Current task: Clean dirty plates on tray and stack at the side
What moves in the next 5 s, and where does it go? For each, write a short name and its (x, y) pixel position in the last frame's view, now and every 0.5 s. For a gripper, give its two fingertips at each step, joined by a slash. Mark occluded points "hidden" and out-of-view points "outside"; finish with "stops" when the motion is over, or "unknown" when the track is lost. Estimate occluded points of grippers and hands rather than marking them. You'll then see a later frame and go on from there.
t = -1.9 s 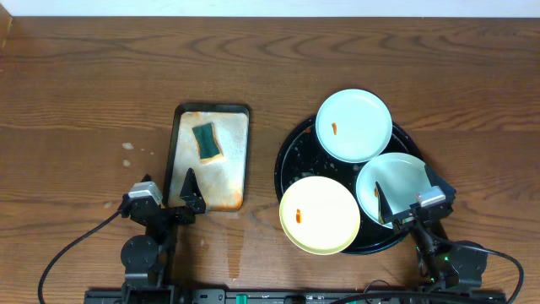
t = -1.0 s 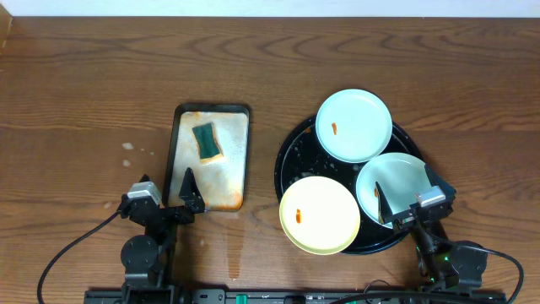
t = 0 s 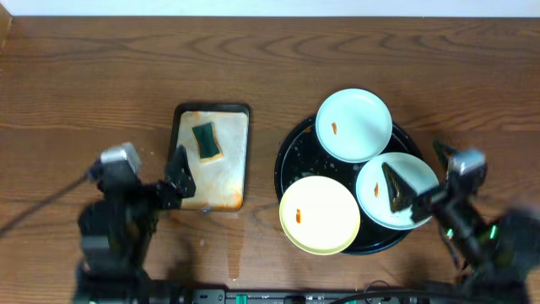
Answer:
green and yellow sponge: (207, 142) (207, 142) (207, 143) (208, 143) (208, 144) (208, 145) (208, 150) (210, 156) (209, 156) (214, 159) (217, 160)
robot's left gripper: (135, 150)/(179, 141) (154, 137)/(195, 123) (198, 136)/(216, 131) (208, 141)/(211, 140) (201, 137)/(216, 133) (202, 161)/(215, 157) (212, 164)/(214, 163) (196, 158)/(216, 152) (208, 158)/(214, 156) (212, 155)/(222, 153) (212, 153)/(223, 151)
robot's right gripper: (385, 161)/(431, 142) (375, 119)/(411, 119) (371, 126)/(397, 128) (370, 132)/(396, 135) stops

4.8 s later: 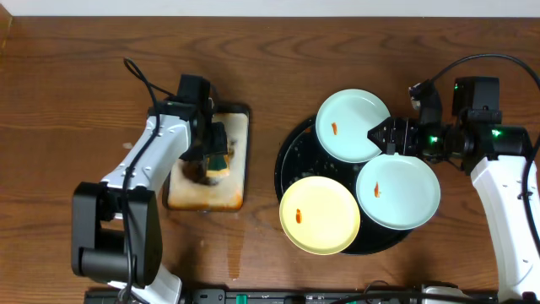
green and yellow sponge: (217, 160) (217, 159) (217, 154) (215, 145) (215, 150) (216, 159) (216, 167) (270, 119) (330, 115) (345, 126) (349, 126)
robot's left gripper: (208, 151)/(226, 148) (219, 155)/(225, 154) (220, 157)/(222, 157) (214, 131)/(216, 131) (213, 154)/(215, 154) (218, 167)/(220, 167) (217, 159)/(219, 159) (280, 97)/(282, 97) (337, 105)/(338, 105) (349, 119)/(351, 119) (351, 121)/(352, 121)
robot's right gripper: (370, 134)/(396, 137) (370, 134)/(397, 137) (370, 133)/(397, 136) (380, 124)/(410, 128) (385, 122)/(416, 125) (385, 123)/(416, 126) (386, 123)/(417, 126) (389, 107)/(412, 108) (386, 120)/(397, 119) stops

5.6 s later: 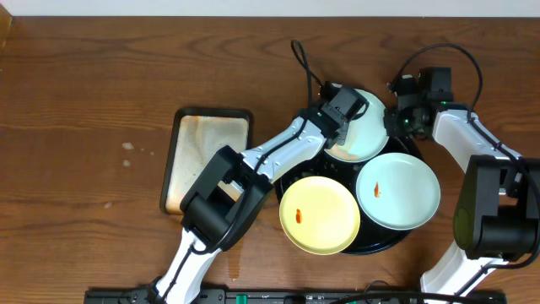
green and yellow sponge: (341, 131) (334, 121) (281, 124) (205, 148) (199, 165) (210, 169) stops
light blue plate: (353, 125) (351, 124) (359, 125) (356, 131) (348, 126) (342, 128) (345, 127) (348, 127) (348, 127) (358, 126) (409, 125)
robot's left gripper: (328, 122)/(329, 122) (317, 111)/(318, 112) (276, 116)/(277, 116) (198, 137)/(200, 137) (200, 159)/(201, 159) (201, 160)/(212, 158) (192, 161)/(222, 156) stops
robot's right gripper: (387, 121)/(393, 120) (387, 123)/(388, 122) (392, 119)/(392, 119) (392, 116)/(392, 116) (382, 106)/(382, 106) (368, 114)/(368, 114) (372, 116)/(372, 116) (376, 114)/(376, 114) (376, 114)/(376, 114) (376, 114)/(376, 114) (392, 117)/(392, 117)

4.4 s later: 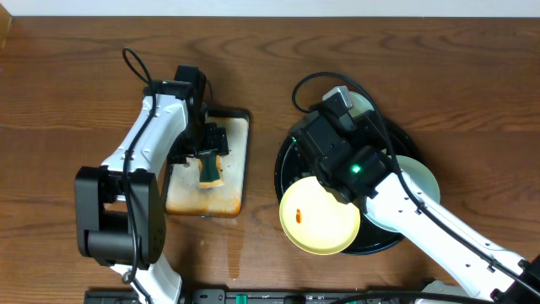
light blue plate: (348, 127) (399, 126) (450, 124) (484, 149) (476, 145) stops
robot's left gripper: (191, 162)/(224, 156) (190, 162)/(224, 156) (190, 162)/(224, 156) (190, 162)/(224, 156) (190, 162)/(224, 156) (191, 161)/(224, 155) (204, 168)/(226, 162) (213, 171)/(215, 170) (202, 154)/(218, 150) (213, 166)/(217, 165) (213, 166)/(218, 165)
robot's right gripper: (376, 114)/(376, 114) (380, 118)/(380, 118) (483, 128)/(483, 128) (518, 179)/(518, 179) (498, 138)/(508, 153) (407, 146)/(425, 152) (391, 157)/(408, 161) (394, 159)/(413, 162) (403, 164)/(426, 170) (428, 191)/(450, 202) (435, 214)/(435, 214)

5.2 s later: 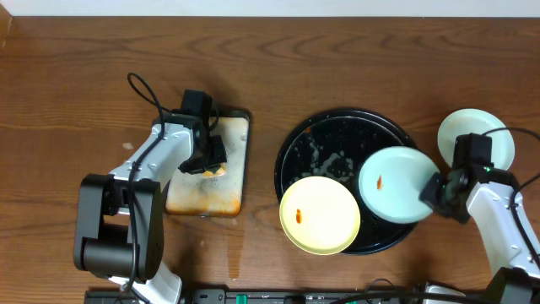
green and yellow sponge: (212, 163) (212, 163) (212, 164) (212, 162) (213, 162) (213, 164) (213, 166) (212, 172) (225, 159) (286, 141) (333, 140)
light blue plate: (400, 185) (383, 173) (367, 160) (360, 155) (360, 155) (360, 155) (359, 155) (359, 155) (358, 155) stops
robot's left gripper: (213, 166)/(218, 165) (212, 166)/(219, 165) (207, 169)/(227, 164) (208, 161)/(225, 156) (215, 157)/(216, 156) (213, 158)/(215, 157) (214, 155)/(216, 155) (216, 166)/(217, 166) (223, 151)/(224, 151) (279, 121)/(281, 121) (342, 135)/(344, 135)
robot's right gripper: (437, 202)/(437, 202) (408, 159)/(408, 159) (398, 163)/(399, 163) (393, 154)/(403, 155) (392, 150)/(404, 151) (390, 155)/(398, 155) (393, 150)/(393, 150) (393, 150)/(393, 150) (393, 150)/(393, 150) (390, 151)/(390, 151) (388, 152)/(388, 152)

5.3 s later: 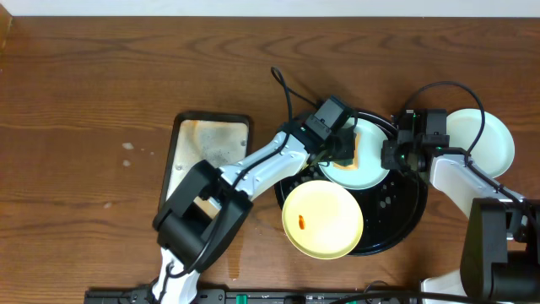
green and yellow sponge: (345, 151) (346, 156) (334, 160) (295, 158) (249, 155) (204, 153) (194, 157) (192, 164) (191, 170) stops
light blue plate: (354, 154) (353, 154) (352, 154) (355, 152) (359, 148) (363, 144) (365, 141) (366, 137) (368, 133) stops
robot's left gripper: (351, 145)/(352, 144) (353, 151)/(355, 151) (333, 155)/(335, 155) (313, 146)/(315, 146) (286, 135)/(288, 135) (195, 131)/(197, 130) (188, 166)/(190, 165) stops
robot's right gripper: (388, 152)/(388, 152) (387, 153)/(387, 153) (386, 154)/(386, 154) (381, 155)/(381, 155) (382, 154)/(382, 154) (400, 138)/(400, 138) (395, 121)/(395, 121) (392, 124)/(392, 124) stops

